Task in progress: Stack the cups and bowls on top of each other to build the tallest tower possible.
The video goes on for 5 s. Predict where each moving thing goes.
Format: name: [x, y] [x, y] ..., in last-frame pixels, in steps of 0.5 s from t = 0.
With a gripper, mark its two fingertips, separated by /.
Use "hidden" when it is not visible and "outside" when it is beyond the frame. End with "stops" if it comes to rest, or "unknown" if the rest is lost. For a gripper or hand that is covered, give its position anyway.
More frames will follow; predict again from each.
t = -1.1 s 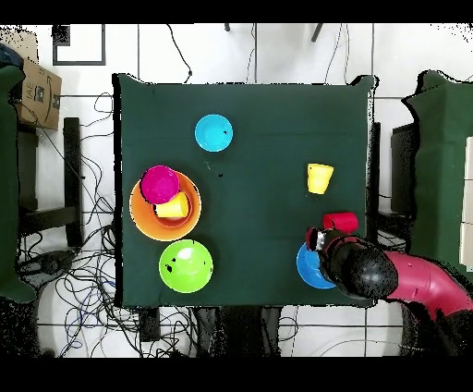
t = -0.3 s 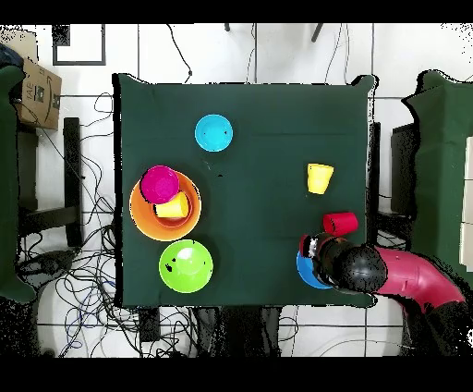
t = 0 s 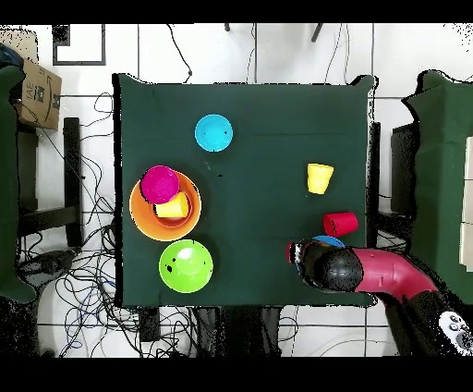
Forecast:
large blue bowl: [323, 261] [324, 260] [324, 262] [328, 267] [333, 257] [336, 262] [340, 277] [343, 280] [344, 280] [349, 280] [358, 265]
red cup: [341, 223] [341, 223] [341, 225] [341, 225] [341, 213] [342, 203] [343, 199] [342, 200] [342, 206] [341, 214] [341, 225]
gripper: [293, 247]/[307, 247] [282, 250]/[296, 250] [286, 258]/[299, 259] [297, 269]/[310, 270] [307, 269]/[321, 270] [309, 271]/[323, 273] [310, 271]/[321, 273] [314, 272]/[323, 273] [314, 272]/[323, 273] [319, 271]/[326, 272] [326, 259]/[339, 261]

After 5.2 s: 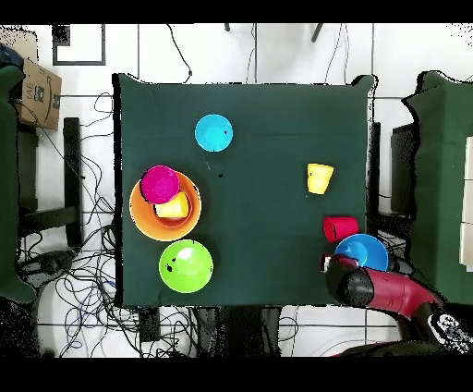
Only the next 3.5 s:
large blue bowl: [361, 258] [364, 259] [371, 258] [371, 256] [348, 245] [314, 235] [270, 232] [243, 232]
red cup: [341, 229] [341, 229] [341, 229] [341, 229] [340, 216] [341, 203] [341, 197] [341, 197]
gripper: [328, 256]/[341, 258] [334, 249]/[347, 251] [343, 248]/[344, 248] [344, 248]/[345, 248] [329, 238]/[329, 238] [287, 226]/[287, 226] [242, 219]/[242, 219] [213, 216]/[213, 216]

